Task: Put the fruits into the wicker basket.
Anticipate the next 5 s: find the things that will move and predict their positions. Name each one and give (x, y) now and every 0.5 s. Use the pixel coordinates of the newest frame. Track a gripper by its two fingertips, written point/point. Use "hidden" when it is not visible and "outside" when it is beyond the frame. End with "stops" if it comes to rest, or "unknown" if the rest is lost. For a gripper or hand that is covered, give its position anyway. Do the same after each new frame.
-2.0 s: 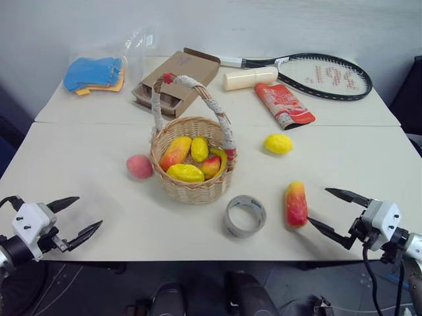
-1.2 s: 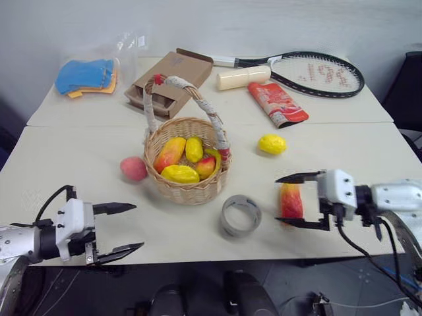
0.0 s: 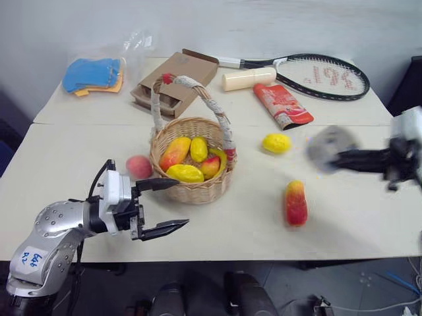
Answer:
roll of clear tape: (332, 149) (377, 165) (375, 166) (371, 171) hidden hidden hidden hidden hidden hidden (369, 167)
pink peach: (139, 167) (129, 172) (125, 174) (125, 173) (126, 172) (120, 174) (145, 163) (169, 151) (176, 152) (172, 156) (168, 159)
red and yellow mango: (296, 203) (287, 199) (285, 199) (283, 201) (284, 203) (282, 201) stops
yellow lemon: (277, 143) (266, 140) (263, 140) (262, 143) (263, 144) (260, 142) stops
wicker basket: (193, 151) (181, 153) (178, 154) (179, 155) (179, 155) (174, 156) (175, 155) (176, 155) (176, 155) (175, 156) (172, 157)
left gripper: (180, 182)/(189, 221) (195, 173)/(204, 217) (117, 185)/(135, 215) (3, 229)/(36, 237) (51, 184)/(74, 199) (117, 163)/(131, 182) (141, 149)/(156, 172) (165, 136)/(181, 161) (170, 141)/(180, 173) (160, 164)/(169, 200) (153, 180)/(162, 220)
right gripper: (335, 155)/(329, 163) (371, 167)/(366, 173) (349, 154)/(335, 182) (263, 165)/(253, 209) (267, 135)/(262, 186) (258, 140)/(256, 189) (273, 138)/(267, 183) (288, 136)/(277, 177) (310, 145)/(290, 176) (310, 165)/(288, 184) (299, 186)/(276, 196)

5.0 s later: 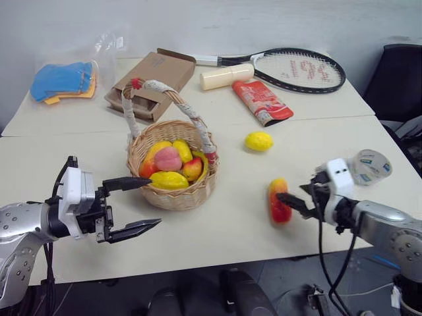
roll of clear tape: (369, 167) (366, 165) (360, 161) (355, 160) (356, 160) (349, 157) (347, 154) (345, 150) (336, 145) hidden (343, 151)
pink peach: (168, 159) (166, 159) (161, 161) (156, 156) (156, 159) (153, 160) (149, 162) (144, 162) (137, 164) (137, 163) hidden
red and yellow mango: (280, 201) (269, 196) (210, 199) (169, 159) (173, 169) (169, 169) (165, 170) (161, 170) (154, 172) (154, 172) (161, 171)
yellow lemon: (259, 141) (256, 140) (251, 140) (247, 139) (247, 139) (243, 139) (240, 137) (236, 136) (227, 136) (210, 146) (139, 148)
wicker basket: (172, 157) (169, 157) (165, 157) (160, 151) (158, 155) (156, 156) (151, 157) (147, 157) (138, 159) (138, 158) (146, 156)
left gripper: (153, 180)/(162, 220) (154, 178)/(163, 219) (131, 186)/(144, 221) (117, 190)/(135, 224) (123, 183)/(140, 217) (135, 164)/(153, 201) (136, 156)/(155, 192) (131, 157)/(153, 190) (123, 157)/(147, 189) (93, 174)/(119, 204) (80, 191)/(109, 216)
right gripper: (299, 186)/(276, 196) (272, 192)/(260, 202) (212, 189)/(210, 215) (173, 150)/(164, 172) (188, 149)/(184, 184) (308, 175)/(293, 199) (279, 130)/(268, 157) (241, 125)/(234, 147) (233, 131)/(225, 148) (216, 136)/(214, 161) (146, 137)/(138, 166)

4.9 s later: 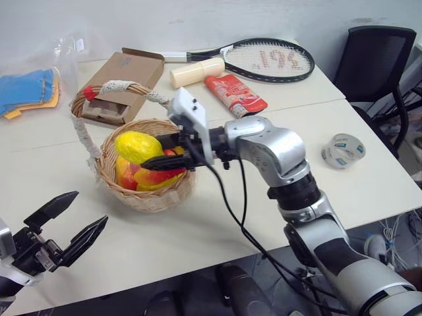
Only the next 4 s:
roll of clear tape: (344, 151) (342, 151) (335, 147) (336, 147) (344, 150) (347, 152) (353, 153) (358, 154) (361, 155)
pink peach: hidden hidden (141, 164) (142, 165) (162, 156) (280, 111) (290, 113) (300, 114) (308, 115)
red and yellow mango: (160, 172) (165, 168) (164, 161) (165, 165) (182, 164) (290, 128) (299, 126) (307, 125) (313, 124)
yellow lemon: (138, 147) (141, 149) (127, 179) (134, 184) (146, 171) (259, 109) (270, 109) (280, 108) (288, 107)
wicker basket: (145, 157) (148, 155) (140, 158) (140, 159) (164, 153) (288, 109) (297, 111) (306, 112) (313, 113)
left gripper: (78, 192)/(108, 217) (84, 188)/(114, 213) (86, 183)/(116, 210) (86, 184)/(117, 212) (98, 176)/(127, 205) (125, 164)/(146, 193) (123, 175)/(144, 203) (122, 186)/(141, 214) (118, 196)/(140, 222)
right gripper: (148, 139)/(140, 165) (138, 131)/(132, 167) (203, 132)/(206, 162) (166, 124)/(168, 147) (196, 130)/(196, 137) (326, 103)/(322, 109) (319, 127)/(315, 142) (313, 150)/(308, 174) (289, 172)/(286, 205)

